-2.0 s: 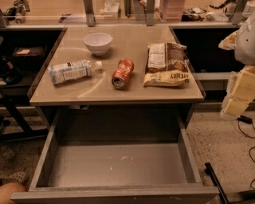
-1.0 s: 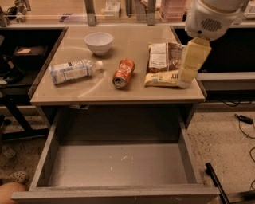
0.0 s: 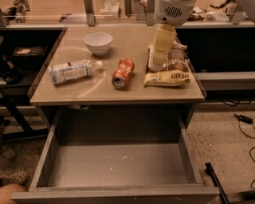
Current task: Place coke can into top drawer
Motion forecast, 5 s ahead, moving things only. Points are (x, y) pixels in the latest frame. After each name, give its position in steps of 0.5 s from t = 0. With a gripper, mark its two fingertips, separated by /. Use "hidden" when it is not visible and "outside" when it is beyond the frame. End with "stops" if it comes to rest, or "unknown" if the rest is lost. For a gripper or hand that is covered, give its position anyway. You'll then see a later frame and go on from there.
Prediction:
gripper: (156, 69)/(157, 63) (143, 68)/(144, 63) (130, 67)/(131, 62) (125, 73)/(126, 66) (120, 78)/(122, 71) (115, 80)/(118, 73) (113, 78)/(116, 71) (114, 83)/(117, 75) (115, 84)/(119, 76) stops

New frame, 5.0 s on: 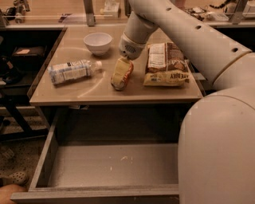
red coke can: (122, 75) (124, 75) (128, 81) (132, 91) (134, 100) (132, 116) (131, 124) (129, 134) (125, 140) (122, 143) (117, 144)
gripper: (116, 84)/(120, 78) (118, 85)/(121, 78) (121, 92)/(125, 84) (126, 102)/(129, 94) (127, 112)/(130, 102) (123, 129)/(127, 119) (122, 138)/(126, 127) (119, 147)/(123, 137) (116, 153)/(120, 143) (112, 155)/(116, 144) (108, 157)/(112, 146)

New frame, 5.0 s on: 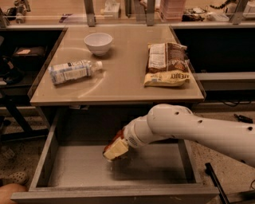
red coke can: (117, 144) (117, 145) (117, 146) (117, 145) (117, 145) (120, 146) (124, 147) stops
gripper: (108, 157)/(112, 146) (108, 155)/(112, 146) (108, 154)/(112, 145) (108, 154)/(112, 145) (108, 154)/(112, 145) (109, 154)/(113, 145) (108, 155)/(113, 145) (112, 157)/(117, 147) (119, 157)/(124, 147) (127, 155)/(131, 146) (135, 153)/(138, 144)

